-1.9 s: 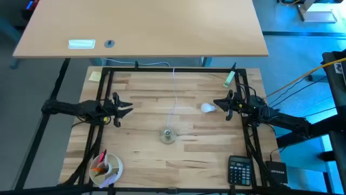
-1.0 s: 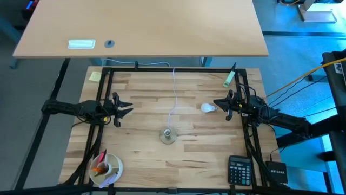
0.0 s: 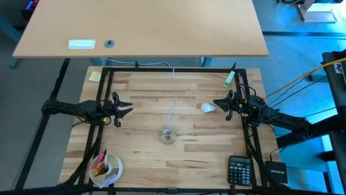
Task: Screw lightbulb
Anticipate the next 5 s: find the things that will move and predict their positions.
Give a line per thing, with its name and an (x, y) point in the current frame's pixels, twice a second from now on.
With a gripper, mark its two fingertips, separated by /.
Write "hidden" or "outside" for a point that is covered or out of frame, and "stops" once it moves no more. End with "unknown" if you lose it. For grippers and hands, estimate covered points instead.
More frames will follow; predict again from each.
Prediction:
white light bulb: (208, 108) (208, 108) (208, 108) (208, 108) (208, 108) (208, 108) (208, 108) (208, 108) (208, 109) (209, 111) (184, 112)
robot's left gripper: (133, 105)/(133, 109) (129, 101)/(129, 105) (129, 95)/(129, 99) (160, 89)/(162, 93) (193, 86)/(194, 91) (202, 92)/(205, 103) (206, 101)/(207, 110) (206, 104)/(207, 113) (206, 104)/(207, 112) (206, 105)/(206, 114) (180, 99)/(180, 110)

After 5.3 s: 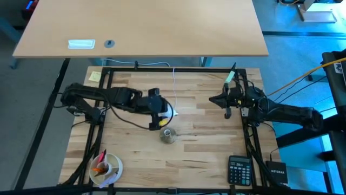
white light bulb: (170, 112) (173, 110) (175, 108) (175, 108) (172, 108) (164, 111) (160, 116) (156, 122) (156, 124) (160, 120) (161, 119)
round lamp socket with white cord: (168, 135) (168, 135) (168, 135) (168, 135) (168, 135) (168, 135) (168, 135) (168, 135) (168, 134) (167, 129) (166, 126)
robot's left gripper: (167, 105)/(167, 116) (172, 101)/(173, 111) (174, 101)/(174, 111) (177, 101)/(177, 111) (179, 102)/(179, 112) (163, 106)/(164, 116) (158, 119)/(159, 130) (155, 120)/(157, 131) (156, 119)/(158, 130) (159, 116)/(164, 125) (159, 111)/(166, 118)
robot's right gripper: (208, 100)/(208, 100) (192, 111)/(192, 111) (183, 109)/(183, 109) (181, 110)/(181, 110) (180, 110)/(180, 109) (184, 122)/(183, 120) (175, 136)/(174, 127) (167, 140)/(164, 131) (167, 138)/(165, 131) (164, 129)/(164, 123) (161, 126)/(162, 120)

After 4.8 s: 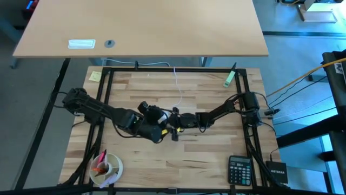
white light bulb: (163, 118) (161, 119) (163, 118) (164, 119) (165, 123) (167, 130) (169, 145) (170, 153) (170, 150) (170, 147) (169, 143)
round lamp socket with white cord: (167, 127) (166, 126) (167, 126) (167, 127) (167, 131) (168, 139) (171, 154) (172, 161) (172, 159) (170, 156) (168, 153)
robot's left gripper: (161, 110)/(167, 118) (158, 112)/(165, 119) (160, 111)/(167, 118) (161, 113)/(167, 120) (162, 116)/(167, 125) (165, 124)/(168, 134) (172, 138)/(170, 149) (174, 148)/(167, 157) (174, 145)/(167, 154) (174, 142)/(167, 153) (174, 139)/(167, 150)
robot's right gripper: (161, 128)/(162, 122) (162, 125)/(162, 119) (161, 123)/(162, 118) (160, 126)/(161, 120) (160, 131)/(160, 125) (164, 142)/(161, 136) (169, 156)/(165, 150) (171, 162)/(167, 157) (170, 160)/(166, 155) (168, 156)/(164, 150) (167, 155)/(164, 149)

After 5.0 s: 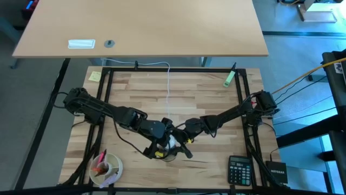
white light bulb: (169, 142) (167, 140) (164, 132) (163, 126) (163, 124) (164, 127) (165, 134) (166, 142) (166, 142) (167, 141) (165, 139)
round lamp socket with white cord: (168, 153) (167, 150) (165, 139) (165, 133) (166, 131) (167, 134) (169, 142) (171, 150) (171, 151) (170, 151) (169, 147)
robot's left gripper: (173, 138)/(167, 150) (162, 131)/(158, 144) (153, 120)/(156, 132) (157, 114)/(162, 125) (161, 114)/(166, 125) (161, 117)/(166, 128) (163, 119)/(166, 128) (167, 133)/(164, 143) (170, 140)/(164, 150) (169, 131)/(163, 143) (160, 125)/(157, 138)
robot's right gripper: (167, 155)/(164, 149) (167, 155)/(164, 148) (163, 139)/(162, 132) (163, 132)/(162, 125) (163, 131)/(163, 124) (163, 131)/(163, 124) (163, 132)/(163, 125) (169, 151)/(165, 146) (171, 156)/(167, 150) (169, 152)/(165, 147) (168, 151)/(164, 145)

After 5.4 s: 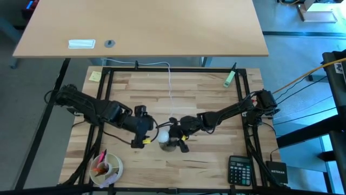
round lamp socket with white cord: (168, 144) (166, 141) (164, 137) stops
robot's left gripper: (150, 123)/(150, 136) (148, 123)/(149, 136) (146, 123)/(149, 135) (148, 125)/(150, 137) (147, 124)/(149, 136) (143, 124)/(146, 136) (150, 127)/(153, 138) (156, 123)/(159, 134) stops
robot's right gripper: (166, 145)/(164, 138) (163, 140)/(162, 134) (161, 138)/(161, 132) (161, 138)/(161, 132) (161, 138)/(161, 132) (161, 138)/(161, 132) (161, 138)/(161, 131) (161, 138)/(161, 131) (161, 138)/(161, 131) (161, 138)/(161, 132) (161, 132)/(161, 126)

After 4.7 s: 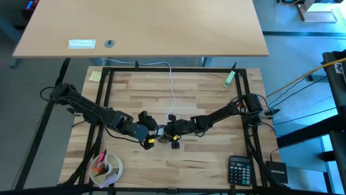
white light bulb: (159, 132) (159, 134) (162, 140) (161, 138) (160, 137) (160, 134) (159, 132) (159, 127) (159, 125) (159, 128) (162, 142)
round lamp socket with white cord: (164, 136) (164, 139) (169, 147) (167, 144) (167, 144) (165, 142) (164, 137) (165, 131) (164, 129) (165, 133) (169, 149)
robot's left gripper: (158, 126)/(160, 135) (158, 127)/(160, 137) (162, 133)/(162, 143) (162, 132)/(162, 142) (161, 133)/(160, 143) (158, 126)/(157, 138) (153, 120)/(156, 131) (153, 118)/(160, 126) (155, 120)/(161, 128) (156, 123)/(159, 131) (164, 134)/(160, 143)
robot's right gripper: (161, 138)/(161, 132) (162, 142)/(160, 136) (169, 152)/(164, 148) (166, 147)/(162, 142) (165, 147)/(162, 142) (163, 144)/(160, 138) (161, 138)/(160, 132) (161, 131)/(161, 125) (161, 131)/(161, 125) (161, 135)/(161, 129) (168, 152)/(164, 147)

